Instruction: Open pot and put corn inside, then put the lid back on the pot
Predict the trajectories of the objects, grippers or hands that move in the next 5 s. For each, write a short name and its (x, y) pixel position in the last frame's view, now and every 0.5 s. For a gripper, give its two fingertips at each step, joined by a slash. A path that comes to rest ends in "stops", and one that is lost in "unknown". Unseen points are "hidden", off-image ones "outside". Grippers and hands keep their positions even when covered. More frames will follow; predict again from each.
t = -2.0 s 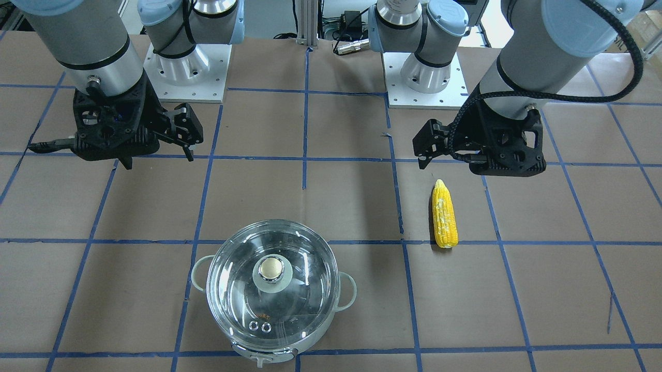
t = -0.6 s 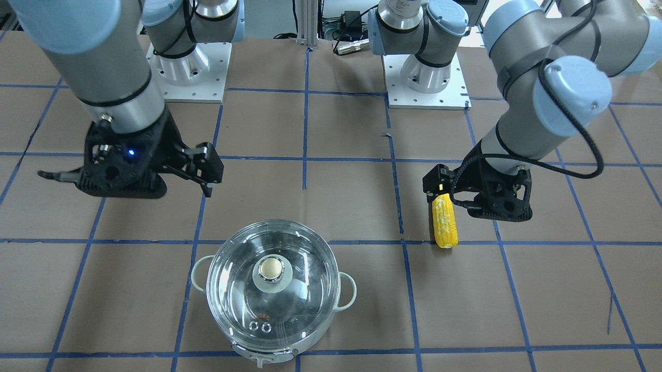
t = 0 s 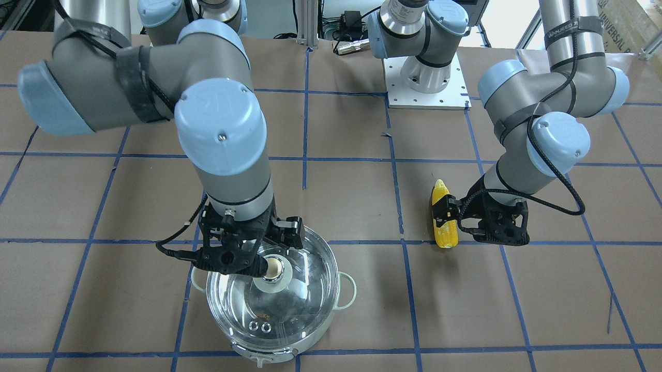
glass pot lid: (272, 281) (272, 281) (272, 281) (257, 283) (218, 287) (180, 291) (123, 292) (76, 291) (73, 290) stops
yellow corn cob: (444, 215) (444, 215) (444, 215) (443, 215) (443, 215) (442, 215) (454, 213) (448, 216) (388, 231) (332, 247) (317, 263)
robot's left gripper: (477, 227)/(439, 223) (471, 228)/(435, 224) (464, 227)/(429, 223) (461, 224)/(427, 220) (460, 223)/(426, 219) (456, 225)/(429, 221) (456, 226)/(448, 225) (472, 215)/(462, 215) (412, 218)/(403, 219) (333, 258)/(324, 259) (296, 289)/(287, 290)
robot's right gripper: (287, 254)/(238, 247) (296, 270)/(248, 262) (295, 270)/(251, 264) (285, 270)/(259, 267) (282, 270)/(255, 267) (216, 272)/(185, 272) (100, 283)/(69, 286) (79, 280)/(50, 283) (76, 280)/(46, 283) stops

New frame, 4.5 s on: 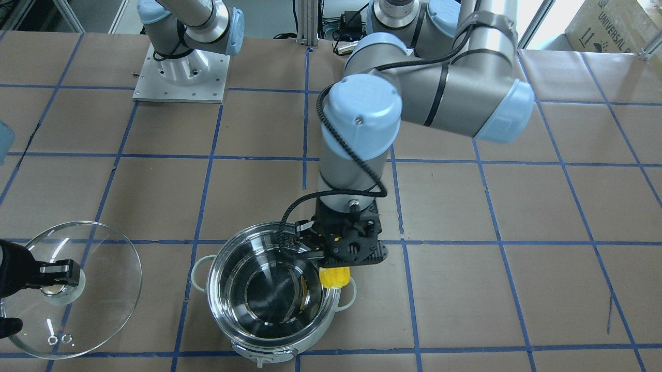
glass pot lid: (70, 289) (70, 290) (69, 290) (69, 290) (80, 285) (126, 284) (189, 285) (253, 286) (267, 285) stops
yellow corn cob: (333, 246) (318, 262) (302, 277) (289, 291) stops
robot's left gripper: (338, 255)/(329, 255) (297, 288)/(287, 289) (302, 288)/(276, 291) (331, 280)/(283, 281) (410, 234)/(361, 232) (455, 175)/(404, 174) (466, 162)/(414, 159) stops
robot's right gripper: (74, 280)/(45, 282) (74, 279)/(45, 282) (74, 279)/(44, 282) (72, 280)/(43, 283) (74, 275)/(43, 277) (157, 260)/(126, 260) (251, 269)/(223, 266) (273, 271)/(246, 268) (283, 274)/(257, 271) stops

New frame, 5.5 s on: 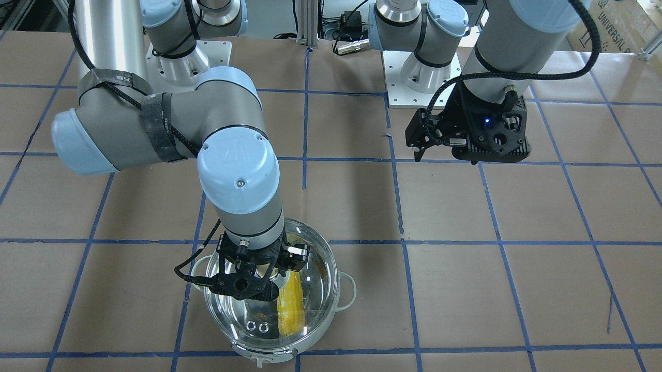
robot's right gripper: (282, 269)/(256, 266) (283, 271)/(254, 267) (275, 279)/(225, 272) (221, 249)/(165, 248) (180, 190)/(122, 193) (185, 158)/(130, 160) stops

